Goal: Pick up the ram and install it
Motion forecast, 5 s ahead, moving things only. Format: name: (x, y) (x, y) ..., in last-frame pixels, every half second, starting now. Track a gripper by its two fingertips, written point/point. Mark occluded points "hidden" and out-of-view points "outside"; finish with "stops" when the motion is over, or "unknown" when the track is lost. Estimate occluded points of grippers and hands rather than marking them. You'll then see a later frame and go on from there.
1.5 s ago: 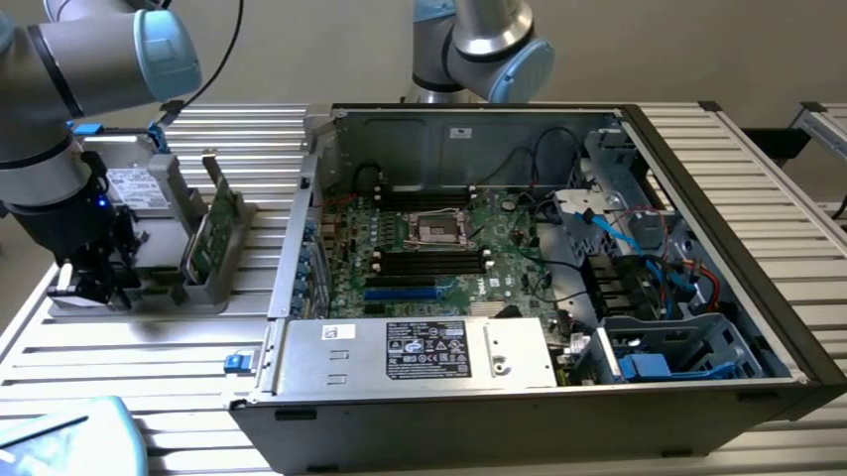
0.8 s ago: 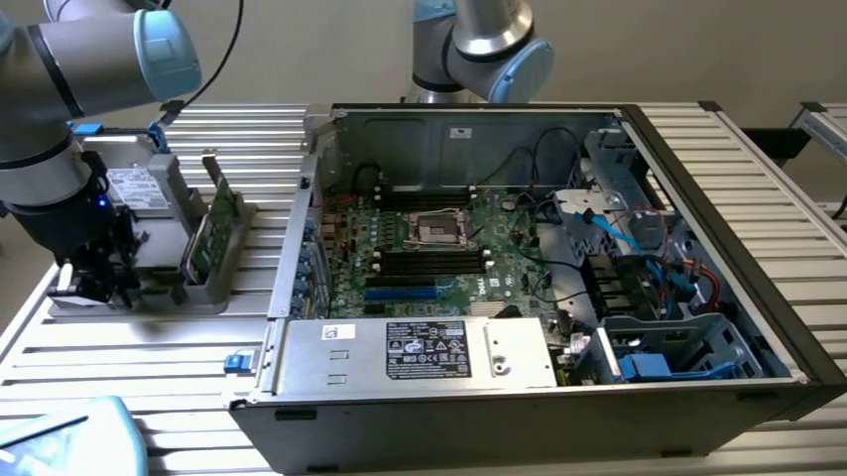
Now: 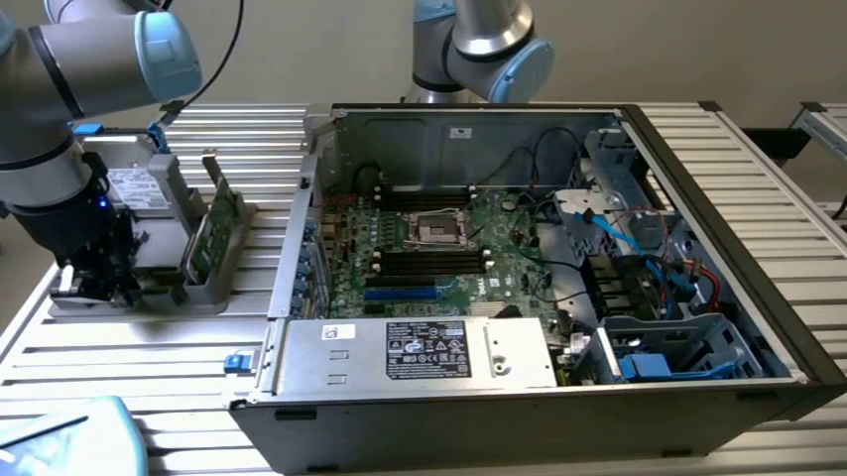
green RAM stick: (115, 296) (116, 296) (116, 296) (116, 296) (116, 296) (116, 296) (114, 294) (112, 291) (108, 285) (104, 279) (102, 268)
gripper: (127, 291)/(121, 304) (127, 291)/(121, 304) (125, 296)/(123, 299) (125, 296)/(124, 299) (125, 296)/(124, 299) (125, 296)/(124, 299) (124, 294)/(123, 297) (121, 291)/(120, 293) (117, 285)/(116, 287) (109, 274)/(108, 276) (107, 262)/(106, 264)

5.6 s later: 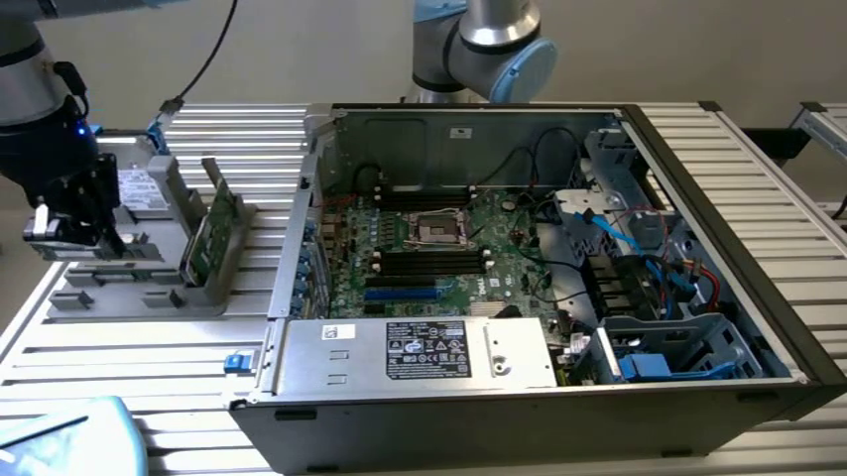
green RAM stick: (102, 253) (108, 238) (113, 224) (120, 210) (128, 196) (136, 182) (146, 173) (160, 169) (180, 164) (199, 159) (217, 155)
gripper: (114, 248)/(112, 250) (120, 236)/(119, 238) (129, 223)/(128, 226) (138, 209)/(137, 211) (148, 194)/(146, 196) (158, 180)/(156, 182) (169, 171)/(167, 173) (185, 168)/(184, 170) (203, 163)/(202, 166) (223, 159)/(222, 161) (241, 154)/(240, 157)

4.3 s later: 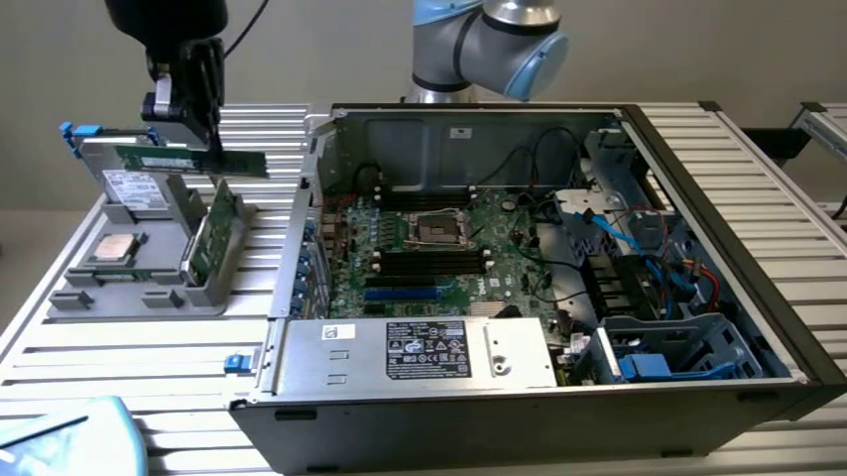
green RAM stick: (192, 161) (210, 157) (228, 152) (246, 147) (264, 142) (284, 141) (308, 140) (335, 141) (360, 146) (378, 150) (390, 152)
gripper: (215, 160)/(214, 163) (234, 156)/(233, 158) (252, 152)/(251, 154) (270, 148)/(269, 150) (287, 144)/(287, 146) (306, 141)/(306, 143) (331, 141)/(331, 143) (356, 143)/(356, 146) (380, 149)/(380, 151) (404, 153)/(404, 155) (421, 155)/(422, 158)

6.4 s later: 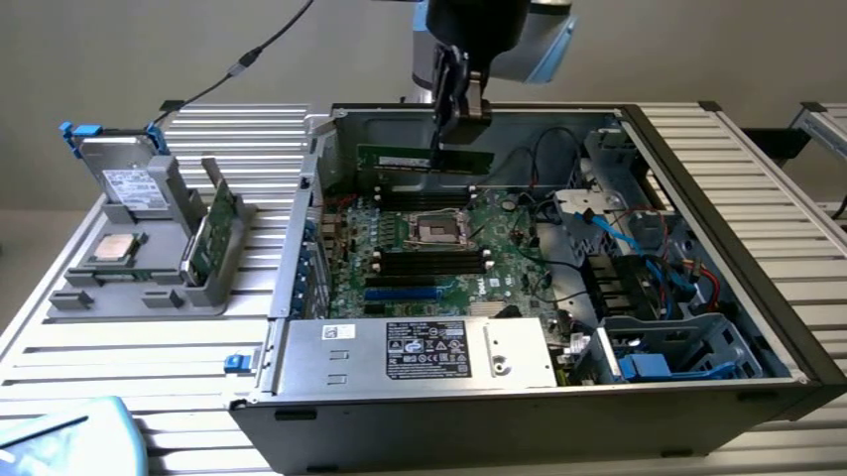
green RAM stick: (425, 160) (434, 161) (440, 162) (446, 163) (451, 164) (452, 165) (453, 165) (453, 166) (453, 167) (453, 168) (450, 175)
gripper: (441, 161)/(442, 163) (449, 162)/(450, 164) (456, 163)/(457, 165) (459, 164)/(459, 167) (465, 164)/(466, 166) (466, 165)/(466, 167) (465, 165)/(466, 167) (465, 165)/(466, 167) (465, 165)/(466, 167) (465, 167)/(466, 169) (464, 174)/(465, 176)

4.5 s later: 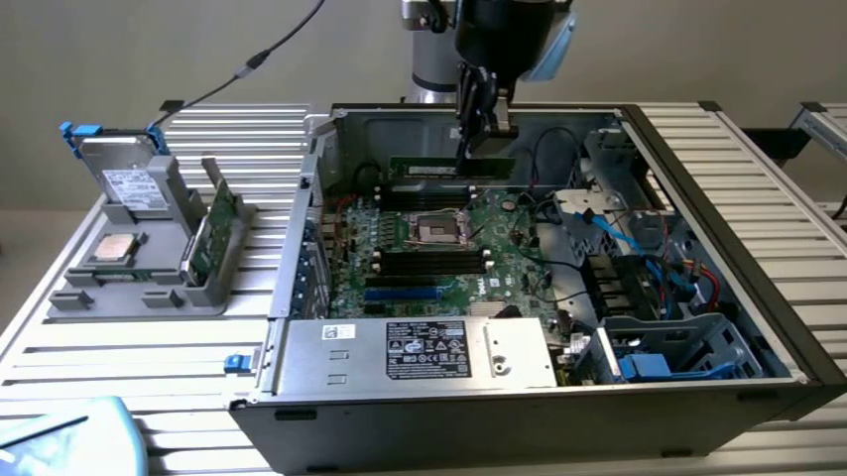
green RAM stick: (453, 168) (450, 175) (448, 181) (446, 187) (445, 193) (444, 199) (443, 205) (443, 210) (442, 215) (437, 221) (433, 227)
gripper: (465, 167)/(466, 169) (464, 174)/(465, 176) (462, 180)/(463, 183) (460, 187)/(461, 189) (458, 193)/(459, 195) (457, 199)/(458, 201) (457, 205)/(457, 207) (456, 210)/(457, 213) (455, 216)/(455, 218) (451, 221)/(451, 224) (444, 227)/(444, 229)

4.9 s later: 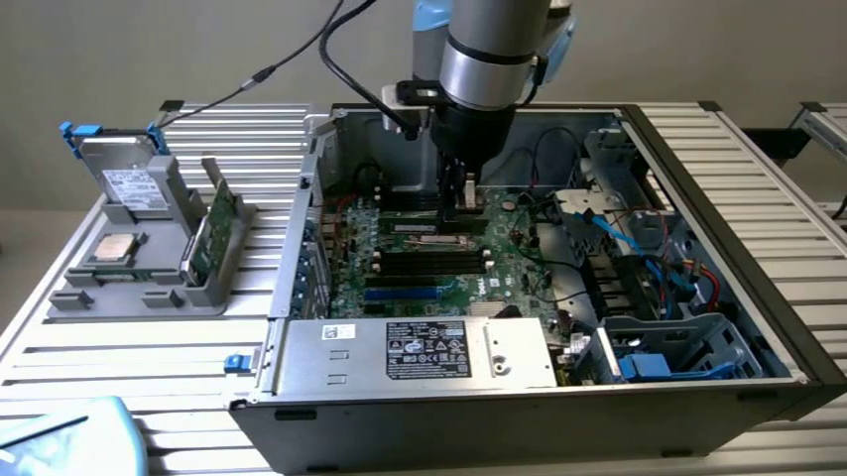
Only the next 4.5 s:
green RAM stick: (433, 226) (432, 231) (431, 236) (430, 241) (429, 245) (429, 247) stops
gripper: (445, 226)/(446, 228) (443, 231)/(443, 233) (442, 236)/(443, 238) (442, 241)/(442, 243) (441, 246)/(442, 248) (442, 248)/(443, 251) (443, 250)/(444, 252) stops

